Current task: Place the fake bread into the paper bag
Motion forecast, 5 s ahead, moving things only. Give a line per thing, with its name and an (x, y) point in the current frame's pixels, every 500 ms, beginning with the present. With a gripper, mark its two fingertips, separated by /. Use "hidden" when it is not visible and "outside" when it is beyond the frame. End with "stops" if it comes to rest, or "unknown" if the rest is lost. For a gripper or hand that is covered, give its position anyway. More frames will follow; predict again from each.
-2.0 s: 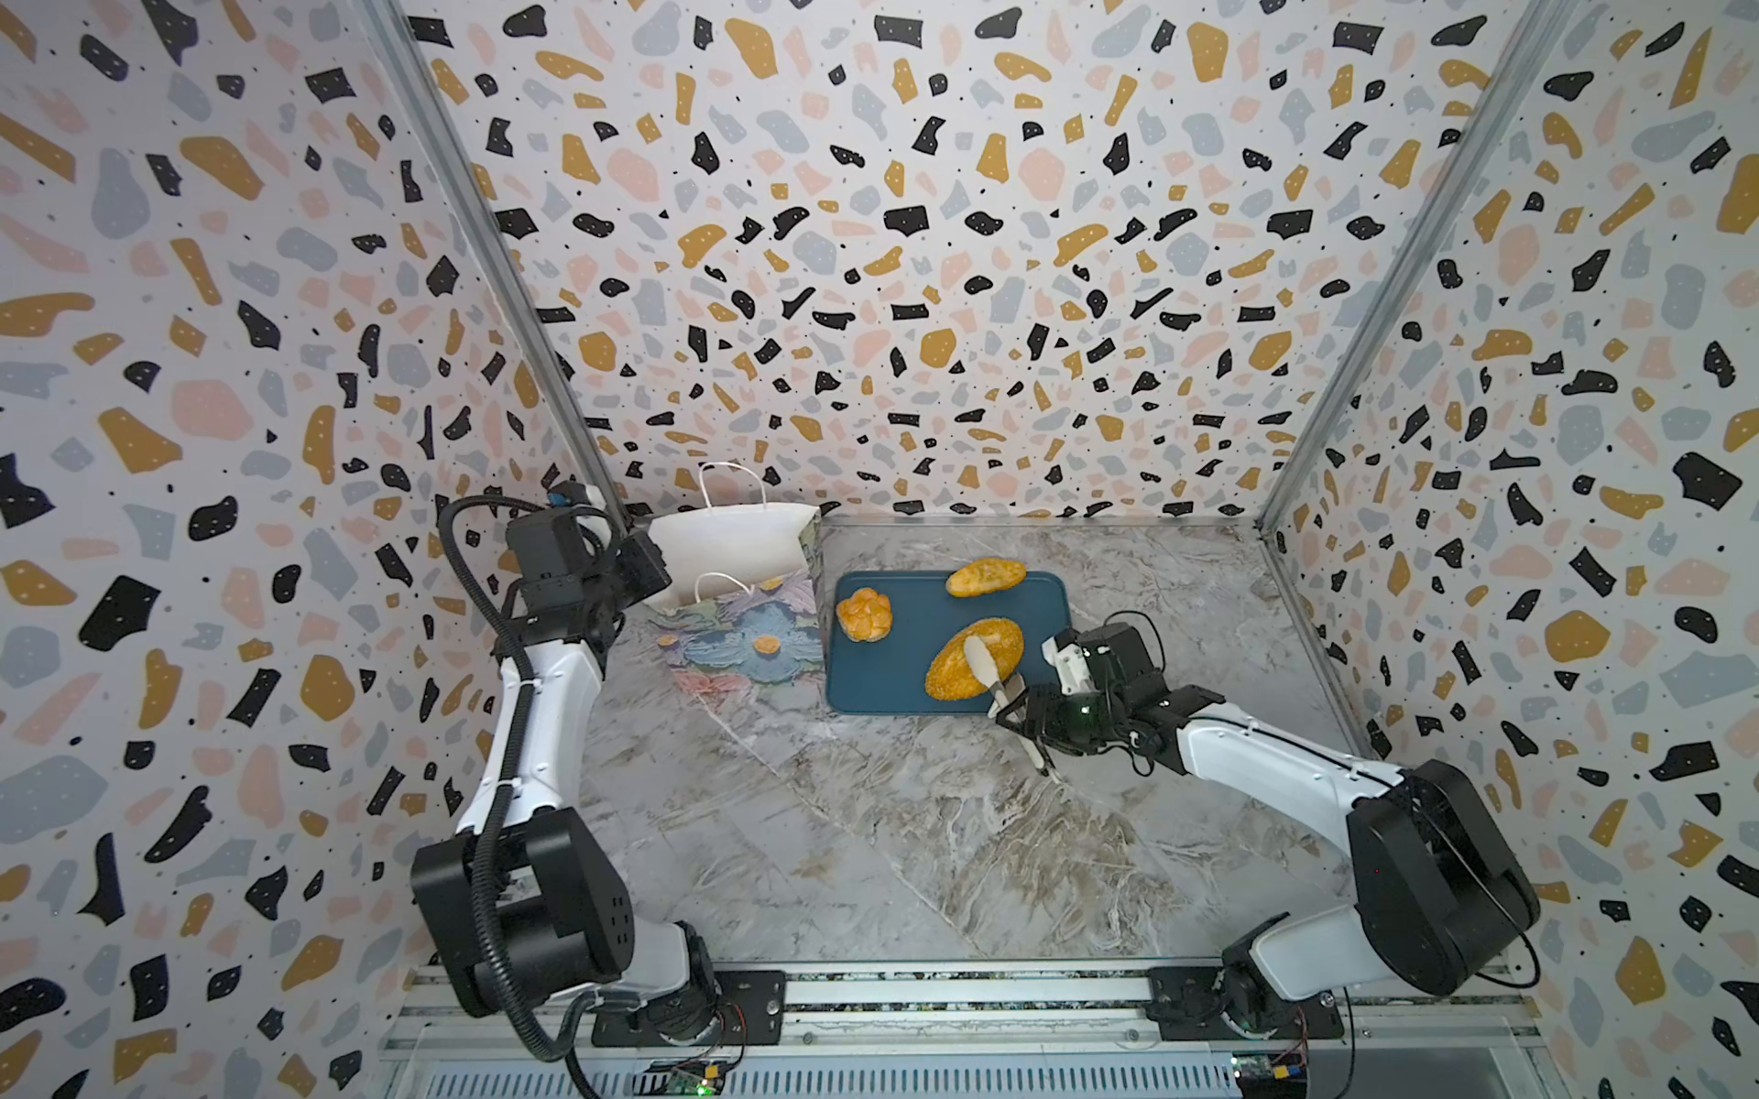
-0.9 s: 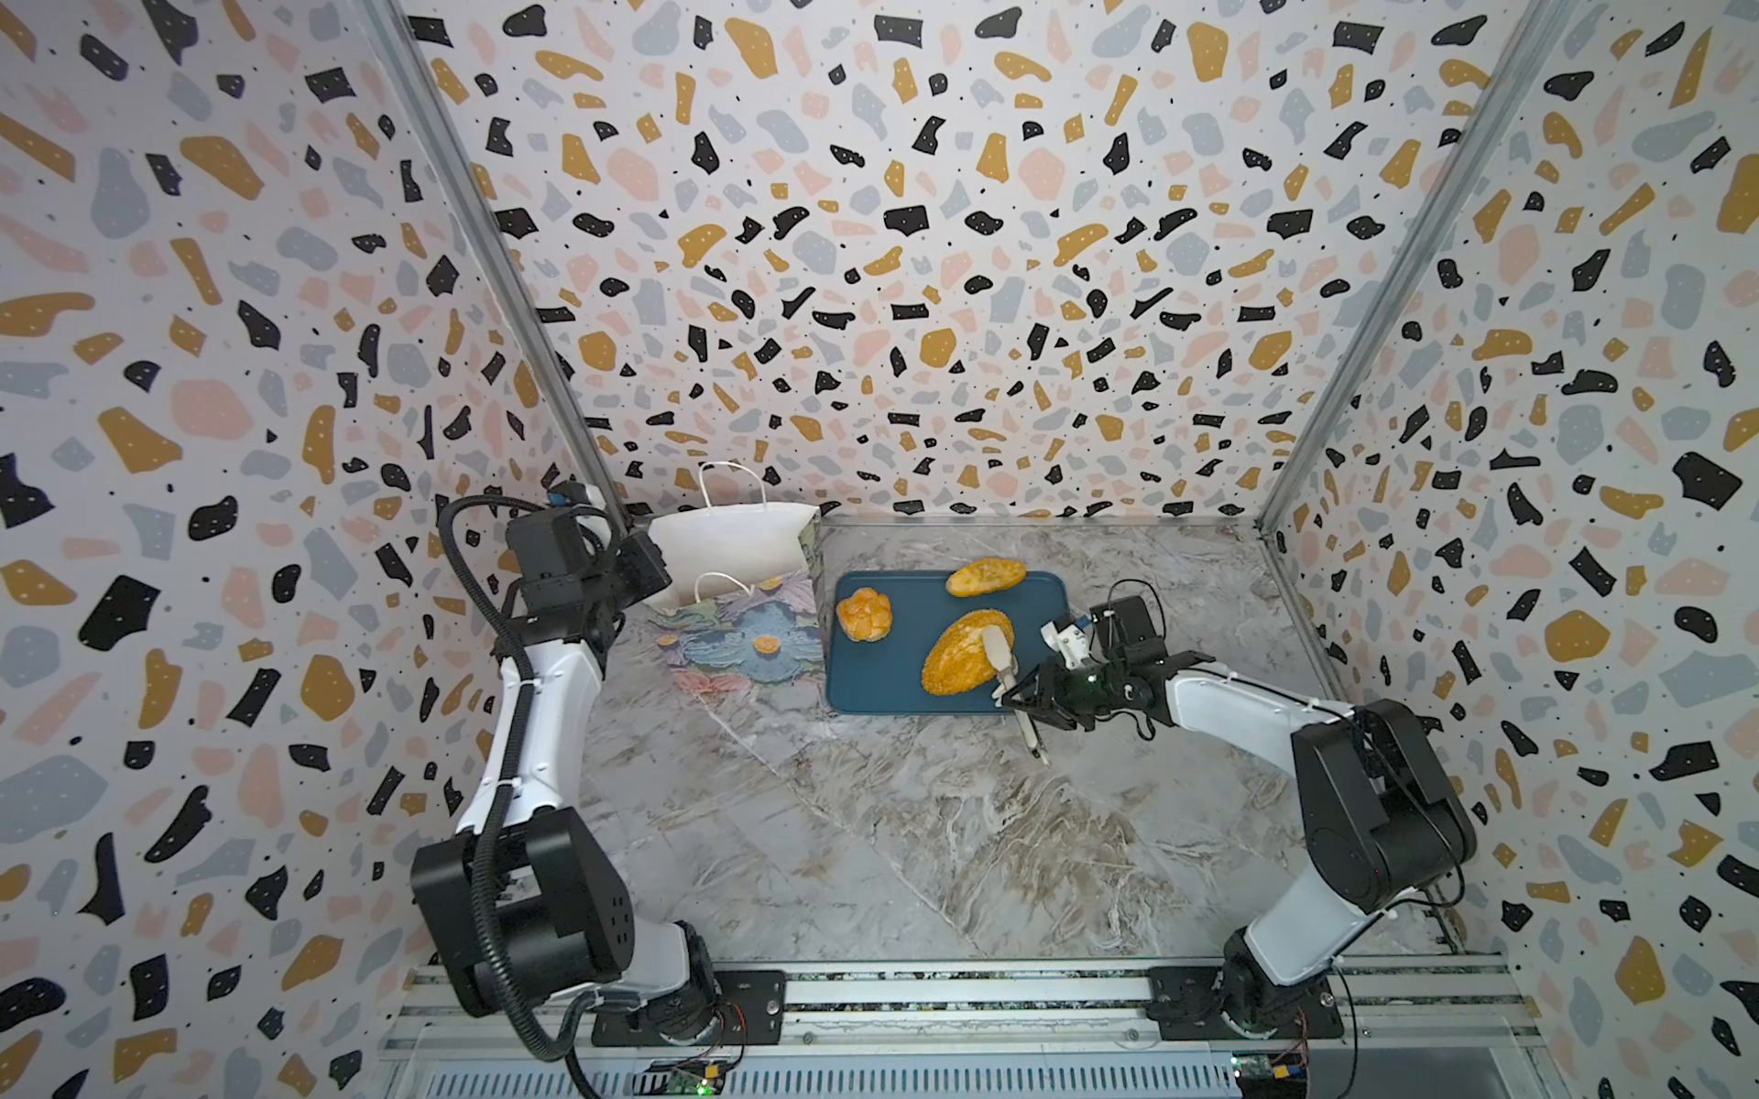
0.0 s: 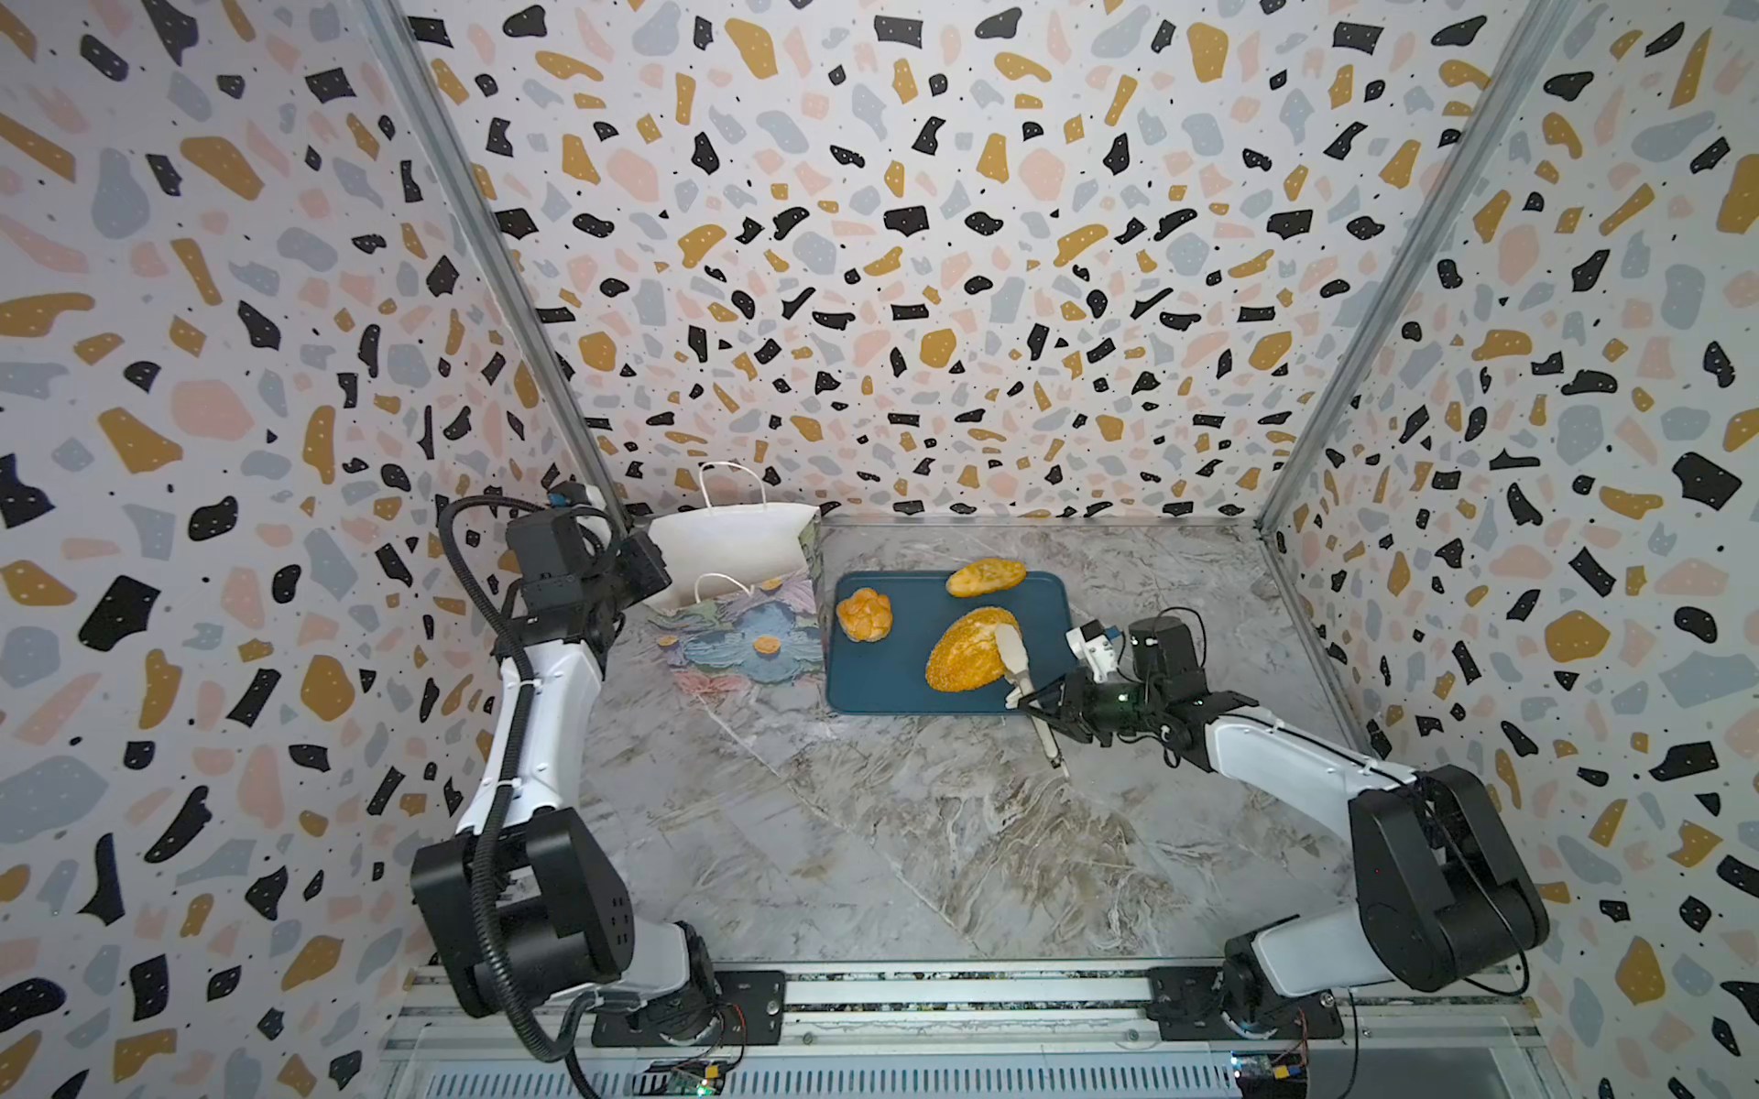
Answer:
large oval bread loaf: (973, 651) (967, 630) (956, 598) (940, 558) (910, 529) (877, 512) (843, 496) (807, 487) (777, 492) (745, 519) (723, 585)
white-tipped tongs: (1028, 692) (1026, 679) (1017, 657) (1002, 629) (976, 606) (944, 588) (912, 570) (875, 562) (840, 568) (812, 580) (810, 590)
right gripper: (1014, 706)/(1039, 690) (1010, 690)/(1035, 678) (1000, 666)/(1024, 657) (985, 637)/(1007, 629) (958, 612)/(980, 606) (926, 595)/(948, 588) (895, 578)/(917, 570) (859, 570)/(881, 562) (824, 580)/(846, 569) (799, 597)/(822, 582) (794, 609)/(826, 590)

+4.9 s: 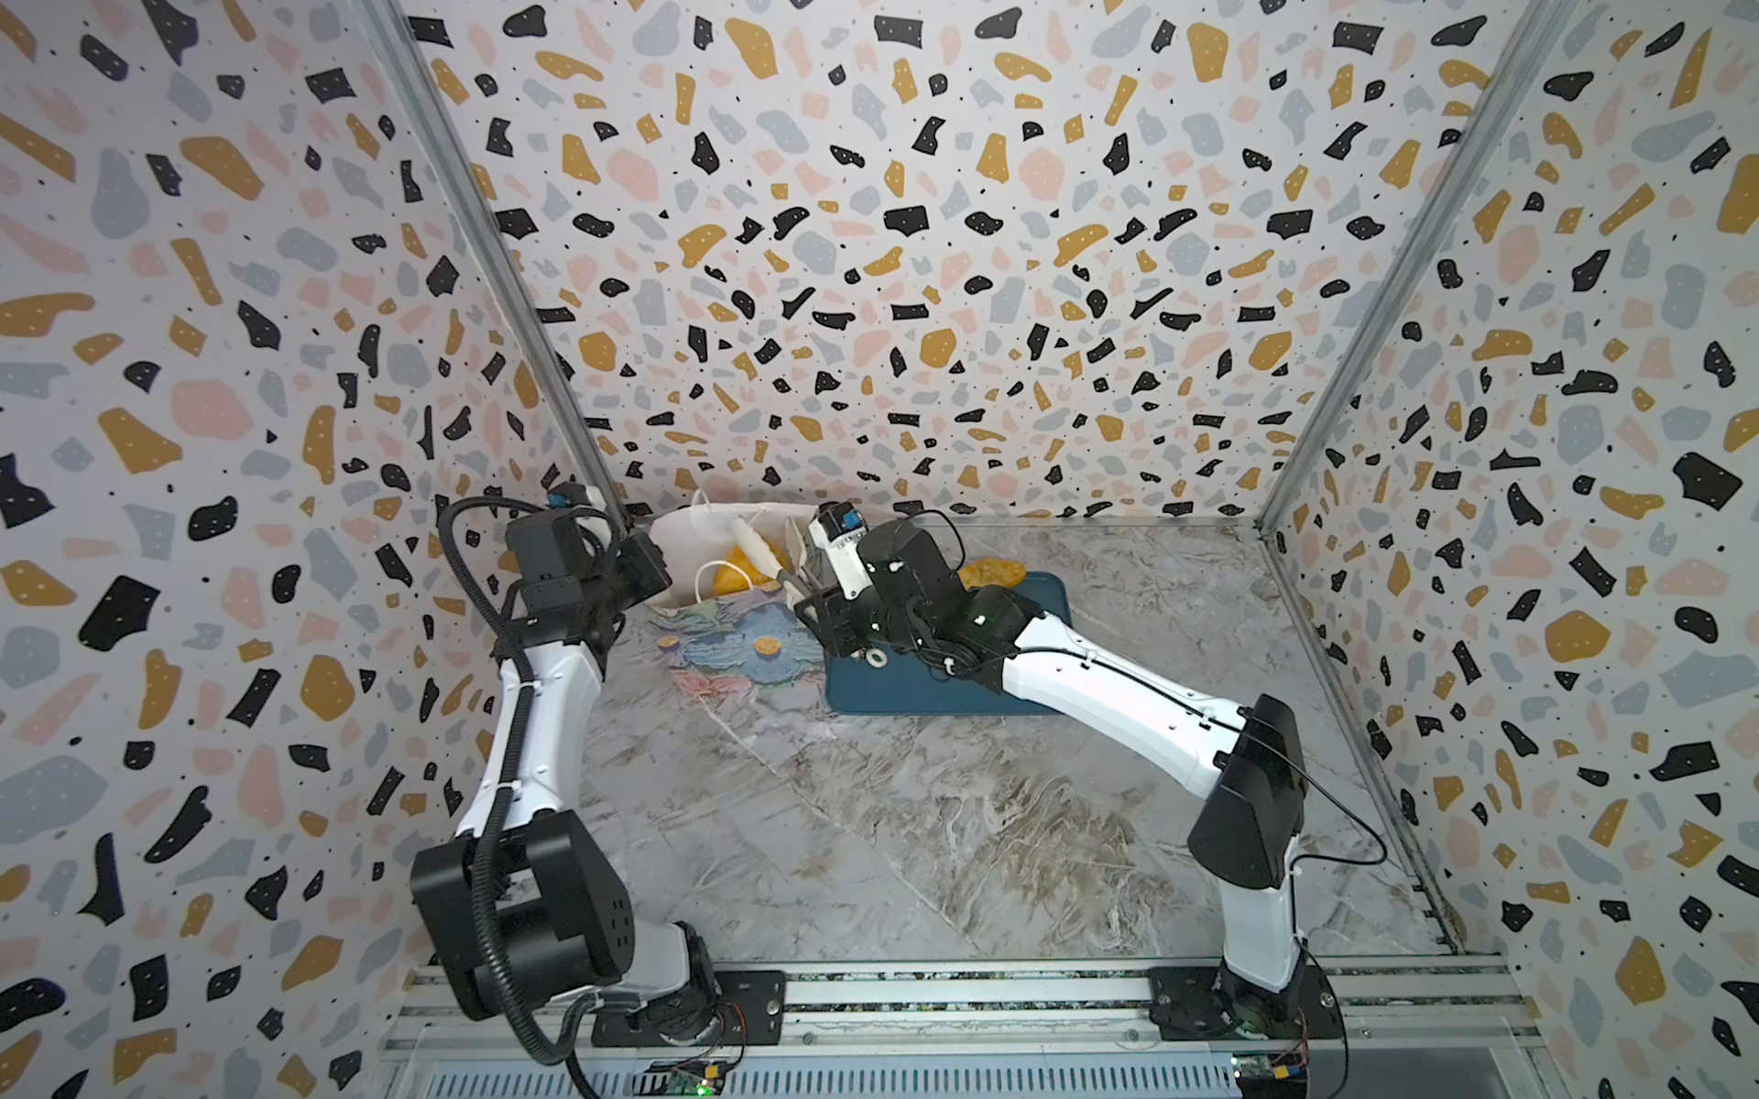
white-tipped tongs: (808, 591) (819, 588) (866, 599) (909, 611) (931, 632) (933, 648) (932, 667) (926, 670) (921, 662) (909, 654) (901, 647)
right gripper: (794, 610)/(825, 591) (794, 604)/(830, 585) (846, 618)/(882, 599) (892, 633)/(928, 614) (912, 651)/(948, 635) (921, 669)/(955, 652) (926, 689)/(956, 671) (921, 690)/(951, 670) (918, 681)/(945, 662) (903, 671)/(930, 650) (892, 662)/(918, 642)

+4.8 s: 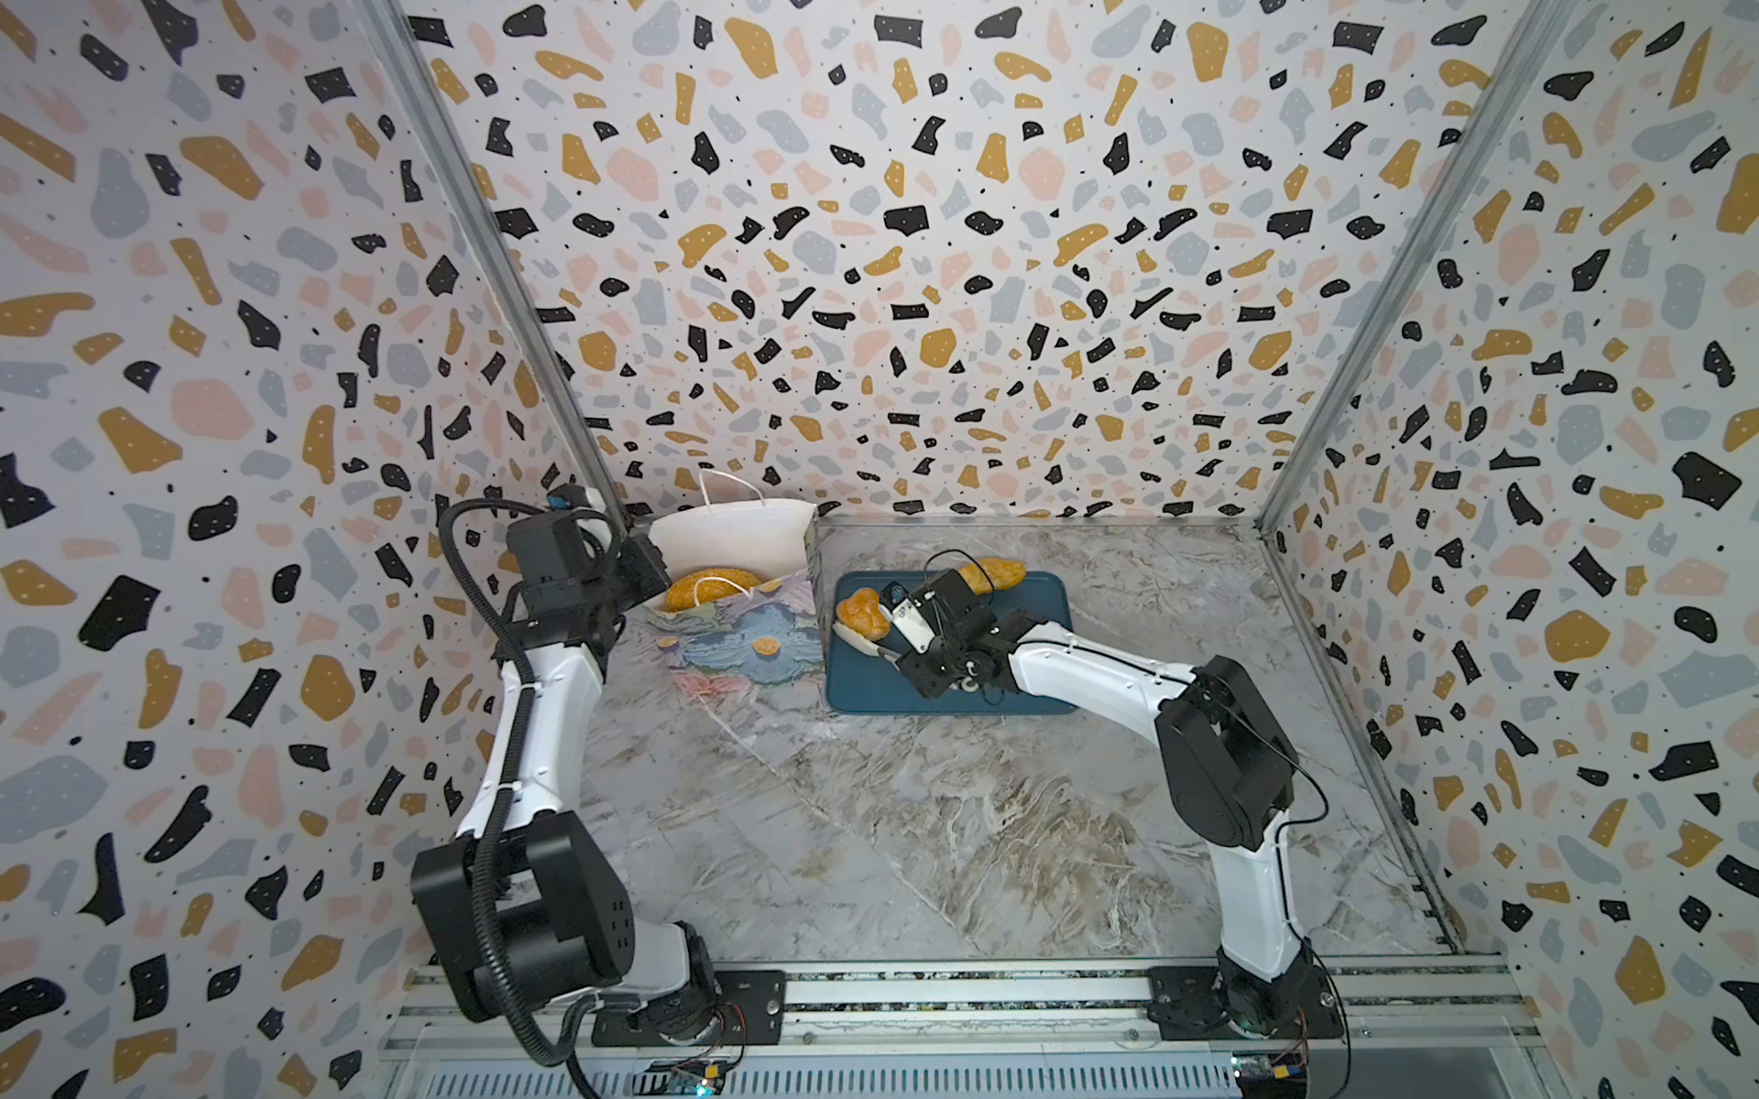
small round bun: (863, 615) (863, 615) (864, 616) (871, 618) (877, 620) (886, 621) (885, 608) (875, 589) (868, 569) (852, 540) (815, 510)
white-tipped tongs: (901, 648) (900, 645) (900, 644) (909, 649) (917, 655) (925, 659) (927, 654) (920, 643) (916, 630) (904, 605) (878, 582)
right gripper: (893, 665)/(921, 643) (890, 659)/(915, 640) (889, 655)/(911, 638) (898, 659)/(919, 644) (906, 663)/(926, 649) (915, 670)/(934, 657) (919, 669)/(938, 655) (915, 661)/(934, 648) (910, 647)/(930, 636) (898, 624)/(917, 613) (871, 602)/(890, 589)

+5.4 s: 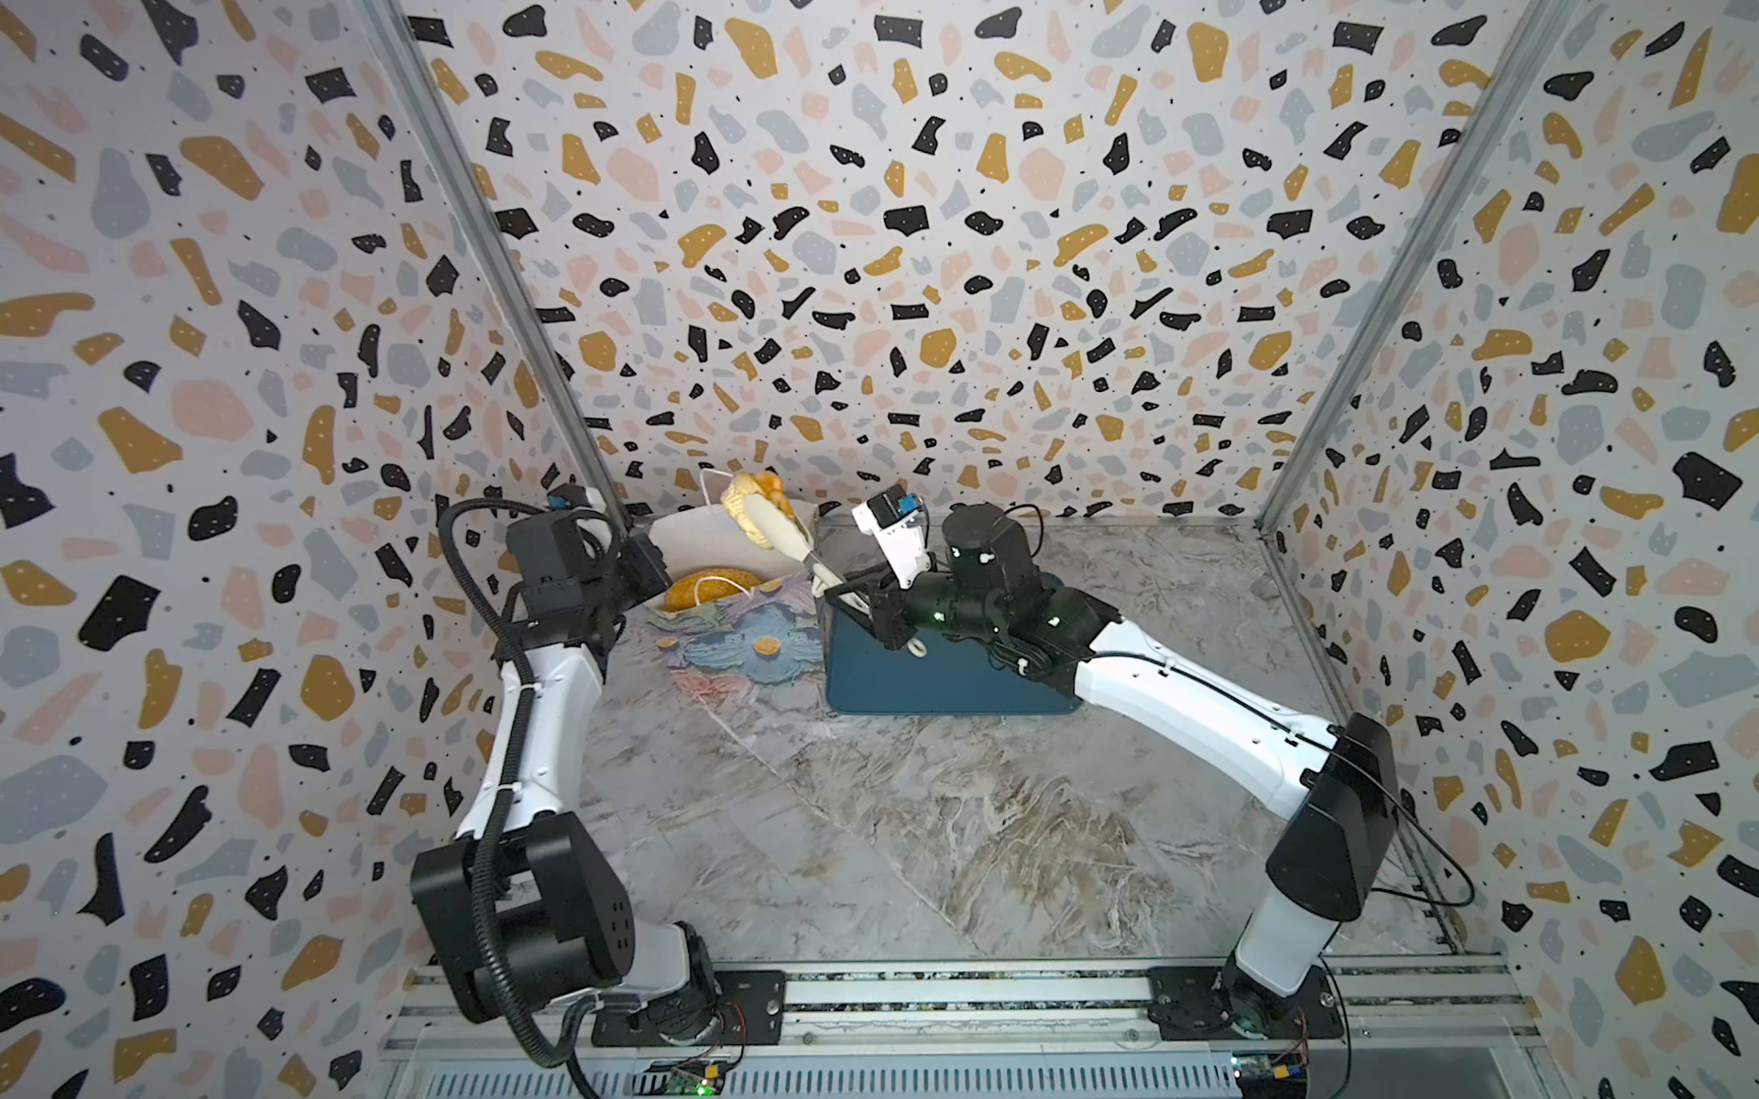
small round bun: (756, 497) (740, 499) (723, 500) (737, 507) (759, 528) (774, 563) (783, 577) stops
white-tipped tongs: (827, 571) (809, 566) (790, 561) (795, 566) (806, 574) (813, 580) (827, 587) (854, 593) (895, 600) (941, 603) (974, 610)
right gripper: (825, 591)/(844, 580) (806, 586)/(825, 575) (787, 581)/(806, 570) (792, 587)/(813, 572) (799, 597)/(825, 579) (803, 604)/(832, 583) (814, 609)/(846, 589) (840, 615)/(873, 598) (881, 621)/(914, 602) (925, 622)/(958, 606) (957, 628)/(990, 612)

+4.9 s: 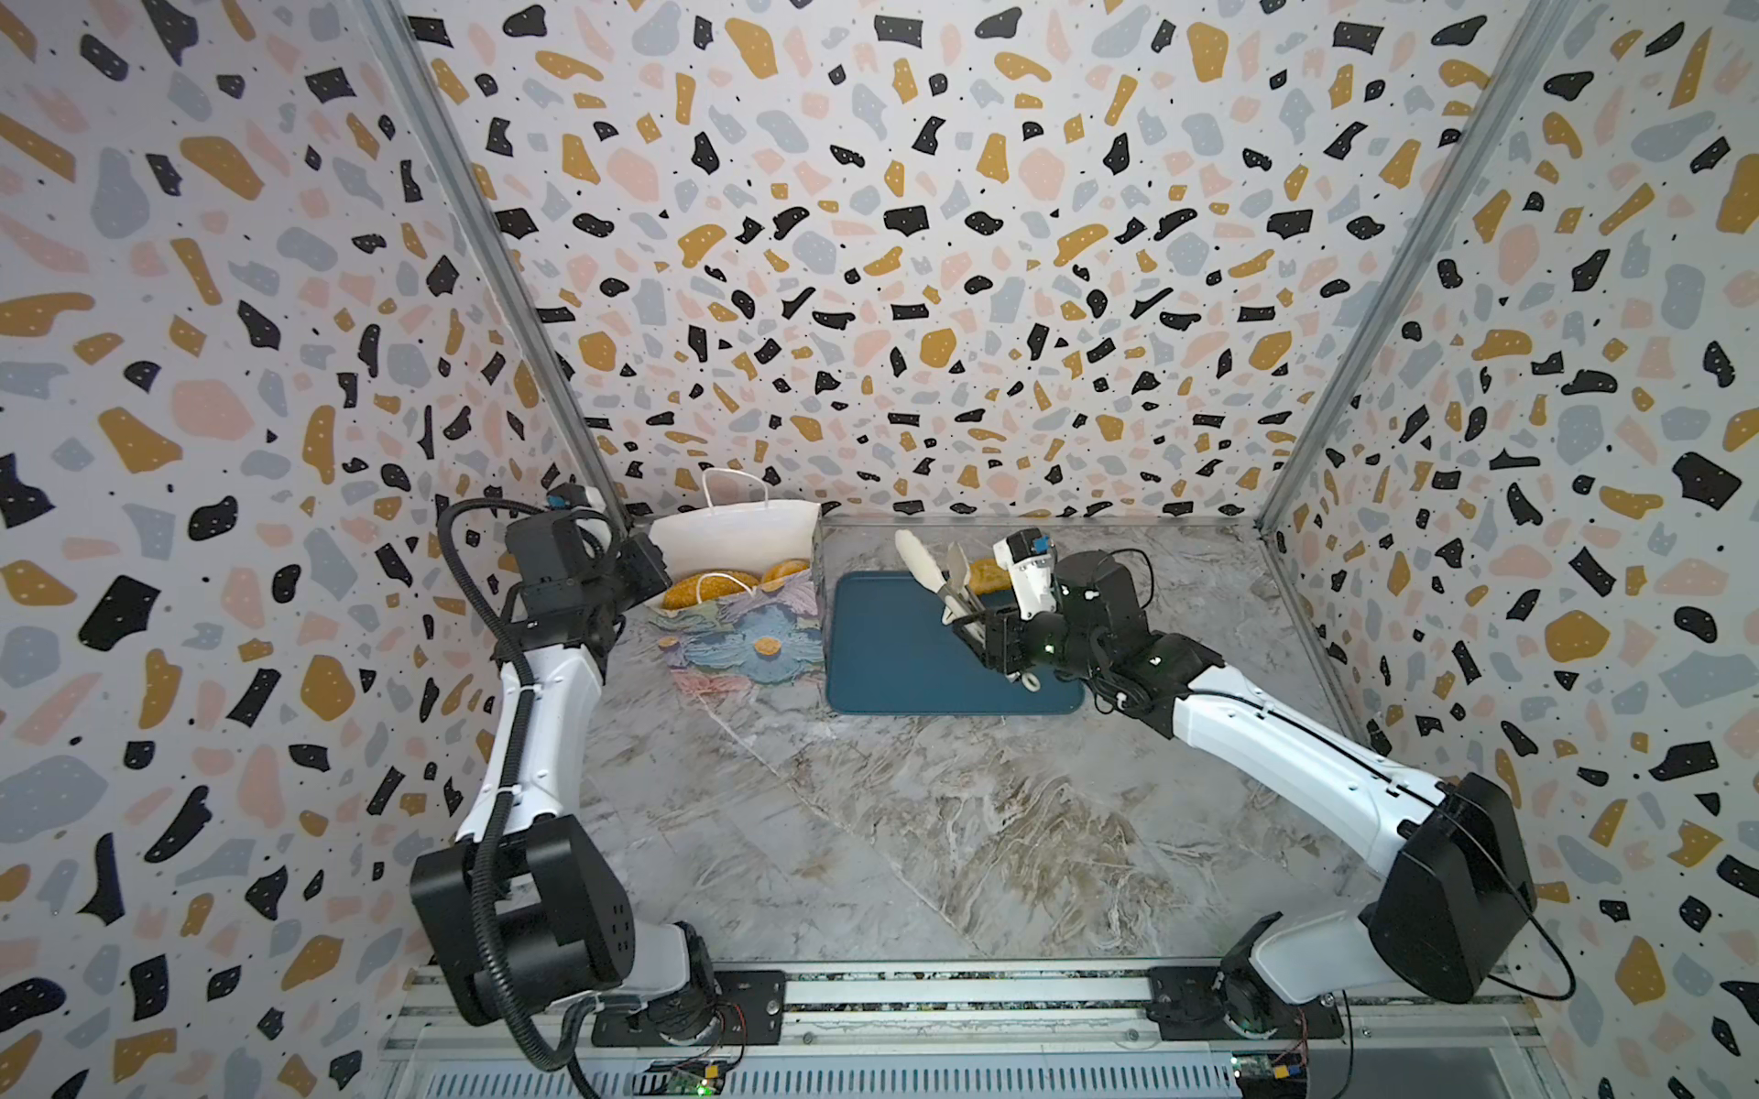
white-tipped tongs: (967, 607) (1000, 619) (1024, 630) (1036, 637) (1044, 643) (1040, 636) (1041, 623) stops
right gripper: (951, 626)/(984, 610) (982, 633)/(1013, 619) (1007, 641)/(1037, 626) (1020, 648)/(1050, 632) (1031, 654)/(1061, 637) (1026, 647)/(1056, 628) (1028, 634)/(1055, 617) stops

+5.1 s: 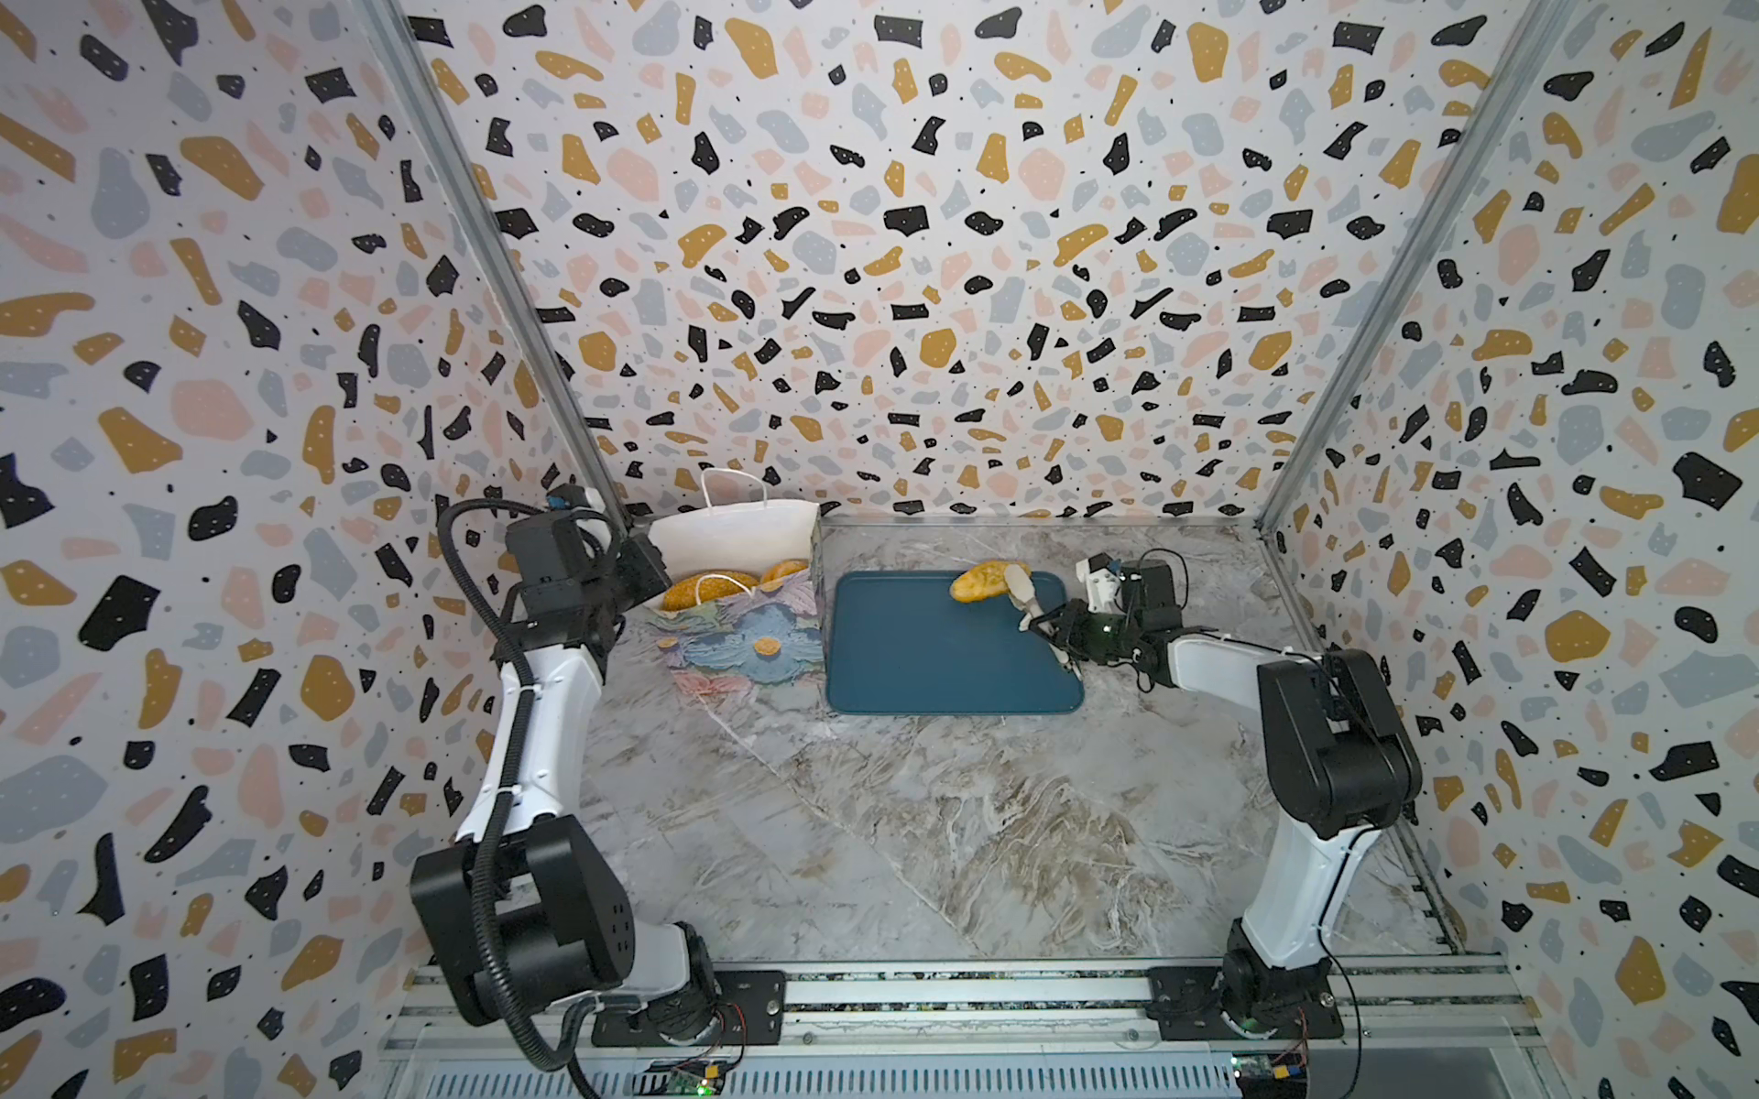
small oblong bread roll: (987, 580) (992, 582) (984, 582) (967, 569) (954, 558) (934, 558) (905, 535) (844, 517) (793, 534) (777, 543) (764, 549)
white-tipped tongs: (1042, 621) (1050, 626) (1044, 635) (1033, 629) (1025, 621) (1006, 621) (981, 603) (930, 584) (879, 589) (850, 585) (827, 582)
right gripper: (1028, 629)/(1050, 615) (1036, 635)/(1058, 621) (1031, 643)/(1053, 629) (1017, 637)/(1039, 626) (1006, 626)/(1031, 618) (987, 629)/(1011, 618) (965, 612)/(988, 602) (914, 599)/(938, 588) (863, 605)/(887, 594) (834, 600)/(858, 587) (811, 596)/(836, 582)

